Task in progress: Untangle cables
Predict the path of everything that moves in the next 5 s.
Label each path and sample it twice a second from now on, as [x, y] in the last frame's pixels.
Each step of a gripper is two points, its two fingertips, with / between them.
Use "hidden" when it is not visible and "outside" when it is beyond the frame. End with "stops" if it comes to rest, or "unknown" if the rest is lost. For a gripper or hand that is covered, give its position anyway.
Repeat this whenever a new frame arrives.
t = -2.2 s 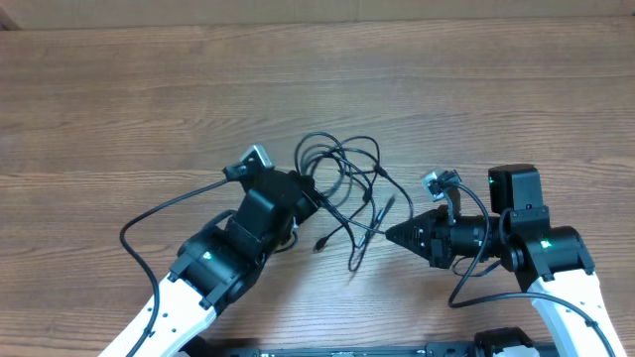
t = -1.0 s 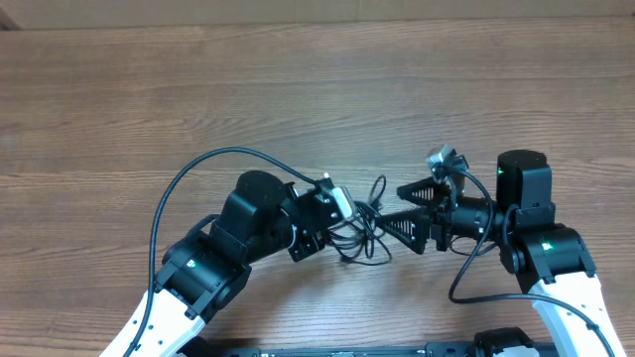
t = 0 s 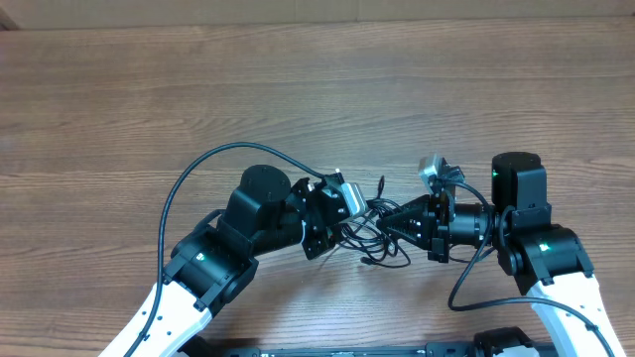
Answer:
tangled black cable bundle: [371, 230] [377, 206] [384, 183] [389, 164] [392, 168] [391, 172] [393, 174] [387, 183] [390, 184] [396, 182] [400, 186]
robot's left gripper: [362, 205]/[362, 206] [326, 173]/[366, 212] [265, 165]/[313, 169] [324, 171]/[355, 168] [350, 178]/[378, 170] [356, 174]/[381, 159] [374, 164]/[380, 160] [375, 165]/[375, 165] [356, 168]/[356, 168] [383, 166]/[383, 166] [393, 169]/[393, 169]
robot's right gripper: [379, 221]/[379, 221] [389, 198]/[389, 198] [412, 149]/[412, 149] [408, 148]/[408, 148] [407, 151]/[407, 151] [403, 154]/[404, 154] [402, 157]/[402, 157] [395, 168]/[414, 144] [426, 160]/[479, 142] [438, 183]/[490, 165] [439, 184]/[465, 165]

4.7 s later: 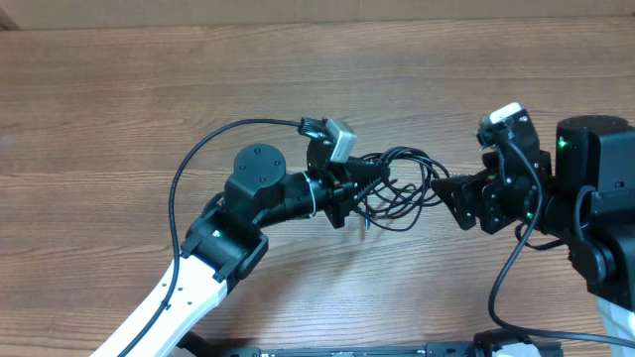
tangled black cable bundle: [399, 185] [401, 186] [403, 187] [404, 187] [375, 177] [323, 174] [345, 183] [363, 189] [361, 187] [362, 188] [367, 186]
robot's left gripper: [387, 170]/[387, 170] [393, 169]/[393, 169] [394, 166]/[395, 166] [394, 167]/[394, 167] [338, 150]/[338, 150] [302, 134]/[302, 134] [353, 167]/[353, 167] [355, 155]/[356, 155] [353, 153]/[353, 153] [353, 153]/[353, 153] [329, 157]/[329, 157]
robot's right gripper: [436, 184]/[480, 160] [450, 173]/[450, 173] [436, 181]/[450, 170] [442, 173]/[442, 173] [521, 162]/[521, 162] [541, 164]/[567, 174] [422, 175]/[464, 158] [400, 187]/[431, 167] [390, 176]/[424, 161] [401, 175]/[401, 175] [514, 169]/[514, 169]

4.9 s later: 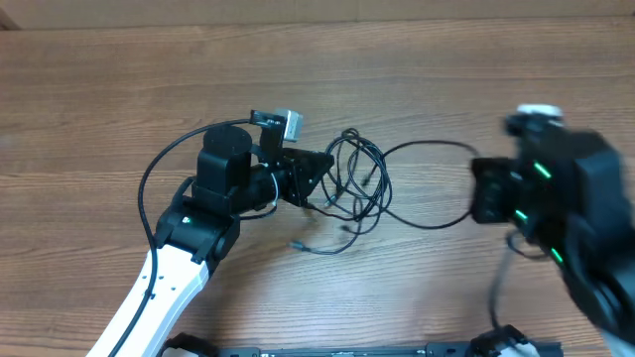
tangled black cable bundle: [365, 185] [373, 189] [360, 192] [365, 189] [370, 186] [368, 186] [371, 185] [360, 187] [363, 186] [361, 184] [349, 185]
robot's left gripper: [331, 158]/[331, 158] [327, 156]/[327, 156] [328, 149]/[328, 149] [357, 147]/[357, 147] [358, 146]/[358, 146] [358, 146]/[358, 146] [357, 144]/[357, 144] [342, 142]/[342, 142] [353, 137]/[353, 137] [349, 138]/[349, 138] [337, 132]/[337, 132]
robot's right gripper: [479, 164]/[479, 164] [607, 196]/[607, 197] [600, 198]/outside [483, 199]/[548, 196] [396, 173]/[435, 161] [393, 162]/[408, 156] [399, 160]/[399, 160] [443, 144]/[443, 144] [417, 155]/[476, 139] [390, 142]/[444, 132] [385, 138]/[438, 129]

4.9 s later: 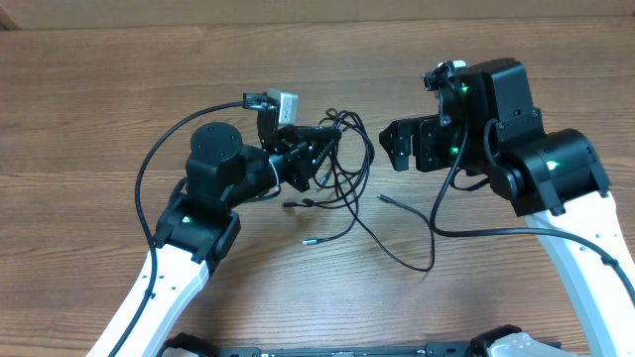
tangled black cable bundle: [348, 185] [355, 181] [360, 178] [365, 179] [368, 180] [365, 181] [360, 181] [358, 184] [352, 185] stops
robot's left gripper: [338, 132]/[338, 132] [342, 130]/[342, 130] [352, 132]/[352, 132] [355, 134]/[355, 134] [352, 141]/[352, 141] [342, 136]/[342, 136] [344, 140]/[346, 143] [358, 152]/[362, 160] [358, 151]/[358, 151] stops
robot's right gripper: [385, 138]/[438, 129] [380, 146]/[418, 136] [379, 154]/[398, 144] [380, 154]/[397, 144] [389, 148]/[389, 148] [389, 148]/[389, 148] [380, 149]/[380, 149] [375, 150]/[375, 150] [360, 163]/[395, 140] [374, 157]/[392, 140] [377, 154]/[383, 148]

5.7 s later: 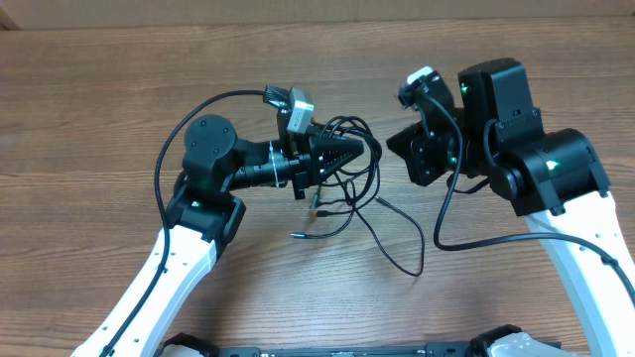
tangled black cable bundle: [353, 182] [347, 180] [347, 181] [348, 182] [348, 184] [330, 184] [333, 188] [340, 189] [339, 191] [337, 194] [335, 196]
robot's left gripper: [363, 148]/[363, 148] [351, 144]/[351, 144] [339, 143]/[339, 143] [354, 151]/[354, 152] [331, 138]/[331, 138] [319, 133]/[319, 133] [343, 141]/[343, 141] [346, 138]/[346, 138] [351, 140]/[351, 140] [327, 138]/[327, 138] [331, 139]/[331, 139]
robot's right gripper: [393, 142]/[393, 142] [375, 149]/[397, 135] [356, 164]/[373, 141] [363, 154]/[363, 154] [363, 157]/[364, 157] [358, 156]/[368, 143] [358, 165]/[379, 140] [358, 164]/[373, 145] [366, 156]/[366, 155] [361, 155]/[361, 154] [387, 155]/[403, 142]

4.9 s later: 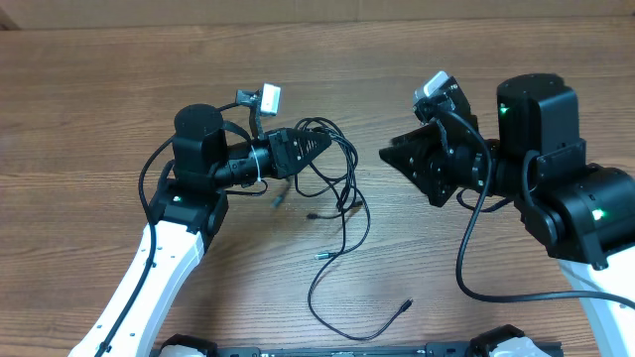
tangled black cable bundle: [334, 196] [336, 194] [337, 192] [338, 189] [325, 193] [316, 188] [314, 182] [322, 193] [335, 198] [337, 187] [334, 199]
robot's left gripper: [329, 139]/[329, 139] [352, 136]/[352, 136] [353, 134]/[353, 134] [364, 139]/[364, 139] [374, 139]/[374, 139] [375, 142]/[375, 142] [330, 145]/[330, 145] [347, 156]/[347, 156] [358, 160]/[358, 160] [324, 144]/[324, 144] [320, 148]/[320, 148]
robot's right gripper: [384, 152]/[391, 145] [381, 159]/[417, 138] [374, 156]/[418, 132] [371, 152]/[416, 129] [355, 144]/[396, 121] [340, 140]/[376, 119] [360, 152]/[373, 125] [341, 178]/[342, 141] [343, 160]/[343, 160] [361, 160]/[361, 160] [364, 166]/[364, 166]

